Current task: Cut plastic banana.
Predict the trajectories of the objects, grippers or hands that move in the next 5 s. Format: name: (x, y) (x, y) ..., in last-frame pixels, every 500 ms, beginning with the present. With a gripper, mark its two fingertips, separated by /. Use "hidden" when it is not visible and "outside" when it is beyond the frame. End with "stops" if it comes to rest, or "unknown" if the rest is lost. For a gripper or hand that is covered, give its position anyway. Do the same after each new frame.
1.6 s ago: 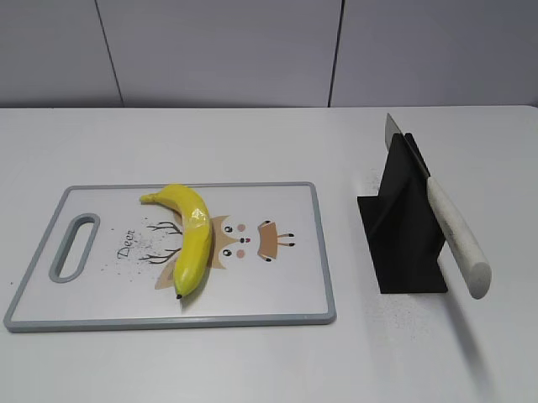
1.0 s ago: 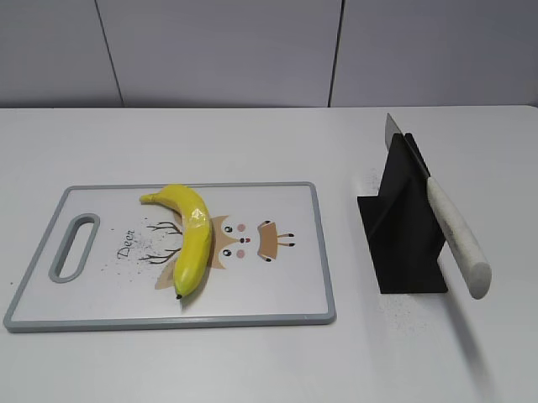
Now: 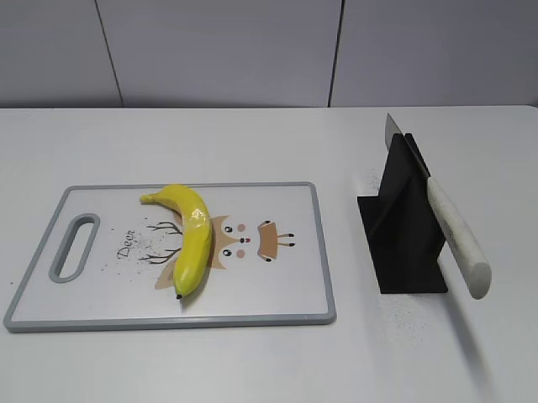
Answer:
knife with white handle: (431, 195) (431, 195) (431, 195) (431, 195) (435, 183) (443, 154) (451, 124) (403, 100) (318, 80) (262, 105) (232, 137)
robot's left gripper: outside outside outside outside outside outside outside outside outside (55, 49)/(69, 98) (111, 122)/(111, 157)
robot's right gripper: outside outside outside (469, 202)/(526, 197) (428, 239)/(470, 238) (438, 260)/(455, 261) (465, 186)/(482, 187) (436, 120)/(449, 116) (390, 108)/(395, 99) (334, 137)/(334, 127) (308, 138)/(306, 128)

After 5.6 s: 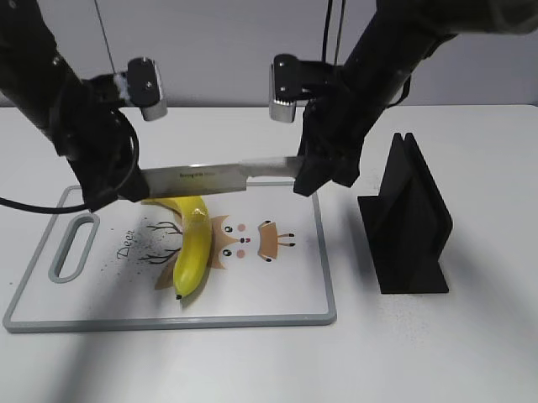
knife with white handle: (231, 176) (240, 209) (231, 169) (228, 141) (241, 116) (270, 82) (336, 70) (431, 102) (443, 132) (436, 152) (428, 171)
robot's left gripper: (137, 190)/(137, 191) (151, 229)/(152, 231) (132, 198)/(132, 199) (106, 159)/(106, 161) (110, 101)/(117, 148) outside/(5, 83) outside outside outside stops
robot's right gripper: (304, 182)/(304, 173) (312, 228)/(312, 219) (311, 185)/(312, 175) (313, 153)/(313, 142) (320, 148)/(321, 139) (330, 92)/(337, 85) (365, 97)/(378, 95) (443, 134)/(460, 135) (450, 166)/(467, 168) (446, 193)/(462, 194) (440, 212)/(456, 213)

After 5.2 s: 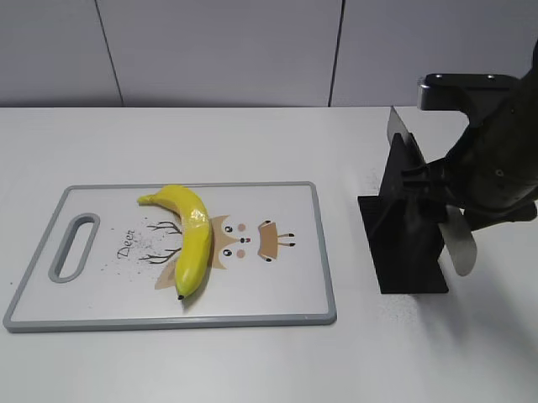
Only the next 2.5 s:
robot's right gripper: (414, 218)/(464, 220) (465, 210)/(528, 197) outside outside outside outside

